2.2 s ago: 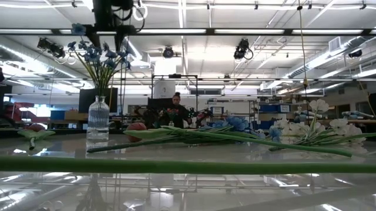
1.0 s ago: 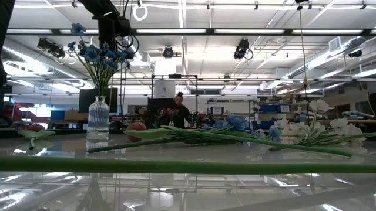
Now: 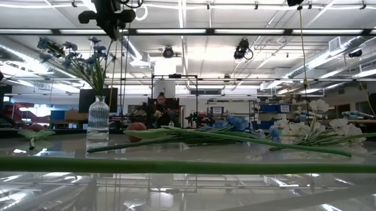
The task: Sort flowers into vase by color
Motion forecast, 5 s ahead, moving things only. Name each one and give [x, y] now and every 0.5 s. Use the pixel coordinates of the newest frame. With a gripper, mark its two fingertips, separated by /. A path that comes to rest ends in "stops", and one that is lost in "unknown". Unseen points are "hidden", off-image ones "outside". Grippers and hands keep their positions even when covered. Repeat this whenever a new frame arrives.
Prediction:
clear ribbed glass vase: [98, 118] [98, 118] [98, 118] [98, 118] [98, 118] [98, 118] [100, 118] [108, 118] stops
blue flower bunch: [86, 72] [86, 72] [86, 72] [86, 72] [86, 72] [91, 73] [100, 76] [106, 78] [108, 79] [109, 80] [109, 83]
tulip with green leaves: [115, 53] [135, 38] [160, 34] [138, 39] [117, 45] [103, 46] [96, 47] [97, 55] [98, 55] [105, 69] [102, 80]
robot's left gripper: [115, 40]/[116, 40] [141, 25]/[142, 24] [170, 20]/[171, 19] [177, 34]/[178, 34] [122, 41]/[122, 41] [100, 31]/[101, 31] [100, 34]/[102, 34] [99, 42]/[101, 42] [97, 41]/[100, 41] [107, 59]/[110, 58] [99, 73]/[108, 74]

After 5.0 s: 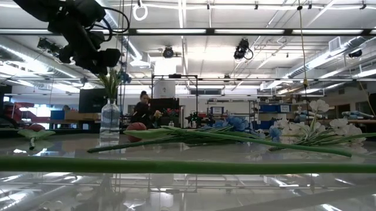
tulip with green leaves: [102, 80] [97, 76] stops
long-stemmed tulip: [176, 166] [176, 166] [176, 166] [176, 166] [176, 166] [176, 166] [169, 121] [160, 64] [153, 19] hidden hidden
robot's left gripper: [99, 73]/[108, 74] [90, 61]/[107, 62] [74, 31]/[93, 30] [64, 37]/[82, 31] [81, 44]/[96, 34] [105, 18]/outside [98, 10]/outside [93, 6]/outside outside outside outside
robot's right gripper: outside outside outside [236, 7]/[238, 22] [248, 8]/[240, 27] [323, 33]/[264, 68] [165, 100]/[145, 122] [160, 189]/[158, 187] outside/[152, 2] outside outside

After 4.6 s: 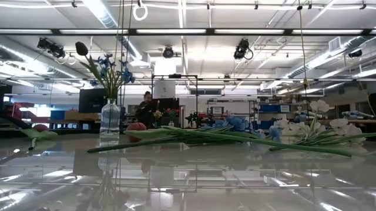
long-stemmed tulip: hidden hidden hidden hidden [137, 36] [134, 58] [126, 47] [117, 44] [112, 41] [113, 39] [115, 46]
robot's left gripper: outside outside outside outside [142, 20]/[142, 19] [142, 55]/[143, 55] [129, 34]/[129, 34] [118, 29]/[119, 29] [114, 38]/[115, 38] [117, 30]/[117, 30] [117, 35]/[118, 35]
robot's right gripper: outside outside outside outside outside outside outside outside/[245, 0] stops

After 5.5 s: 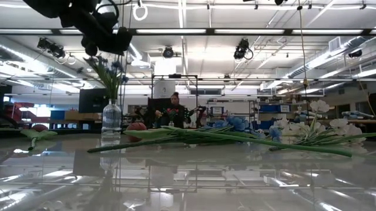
clear ribbed glass vase: [112, 118] [112, 118] [113, 119] [106, 118] [102, 118] [100, 118] stops
blue flower bunch: [109, 81] [109, 81] [109, 81] [108, 79] [107, 79] [105, 78] [104, 77] stops
long-stemmed tulip: [119, 59] [114, 67] [113, 64] [97, 65] [92, 66] [90, 65] [87, 64] [87, 64] [87, 64] [89, 66] [91, 68]
robot's left gripper: [123, 55]/[124, 55] [120, 66]/[122, 66] [117, 58]/[126, 58] [108, 47]/[120, 48] [105, 55]/[118, 56] [92, 59]/[107, 61] [97, 50]/[112, 49] [95, 50]/[112, 47] [96, 54]/[114, 49] [95, 57]/[114, 50] [105, 63]/[124, 55]
robot's right gripper: outside/[243, 0] outside/[243, 1] outside outside outside outside outside/[231, 6] [160, 8]/[164, 21] [120, 44]/[128, 52] [95, 25]/[106, 32] [89, 35]/[101, 40]

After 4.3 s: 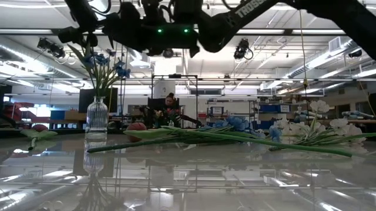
clear ribbed glass vase: [97, 118] [98, 118] [99, 118] [101, 118] [102, 118] [101, 118] [106, 117] [111, 117] stops
blue flower bunch: [103, 77] [103, 76] [102, 76] [103, 76] [103, 76] [103, 76] [109, 74] [114, 74] [115, 76] stops
tulip with green leaves: [94, 71] [95, 71] [96, 72] [97, 72] [98, 72] [98, 72] [103, 70] [107, 71] stops
long-stemmed tulip: [88, 65] [90, 67] [92, 69] [94, 70] [95, 70] [95, 70] [99, 68] [102, 69] [104, 69] [105, 69] [103, 72]
robot's left gripper: [95, 55]/[113, 49] [102, 62]/[121, 55] [106, 63]/[125, 55] [112, 63]/[129, 54] [115, 62]/[132, 52] [115, 60]/[133, 52] [113, 58]/[130, 53] [111, 60]/[131, 53] [116, 59]/[136, 50] [117, 58]/[138, 49] [121, 56]/[141, 46]
robot's right gripper: [106, 28]/[115, 35] [89, 23]/[101, 30] [95, 43]/[105, 47] [99, 47]/[106, 50] [97, 47]/[101, 49] [97, 50]/[98, 51] [87, 60]/[87, 60] [92, 48]/[95, 50] [92, 43]/[101, 47] [95, 43]/[101, 46] [94, 51]/[95, 51]

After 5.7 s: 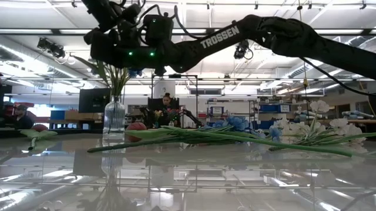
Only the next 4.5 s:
clear ribbed glass vase: [115, 118] [115, 118] [115, 118] [126, 119] [159, 121] [161, 122] stops
blue flower bunch: [116, 78] [116, 78] [116, 78] [113, 80] [103, 86] [100, 82] [87, 111] [84, 117] stops
tulip with green leaves: [109, 72] [109, 72] [109, 72] [108, 76] [105, 88] [103, 87] [83, 118] [79, 125] stops
long-stemmed tulip: [103, 73] [104, 72] [104, 72] [103, 76] [101, 90] [99, 90] [86, 121] [83, 128] stops
robot's left gripper: [120, 54]/[140, 43] [119, 48]/[138, 35] [118, 40]/[135, 25] [118, 34]/[134, 16] [111, 24]/[126, 4] [111, 25]/[126, 6] [103, 34]/[120, 18] [85, 47]/[104, 36] [111, 74]/[129, 65] [128, 109]/[146, 106]
robot's right gripper: [93, 54]/[93, 54] [93, 55]/[93, 55] [93, 56]/[93, 56] [91, 59]/[91, 59] [88, 69]/[88, 69] [87, 61]/[87, 61] [93, 95]/[100, 100] [149, 111]/[150, 110] [169, 96]/[171, 101] [197, 54]/[199, 62]

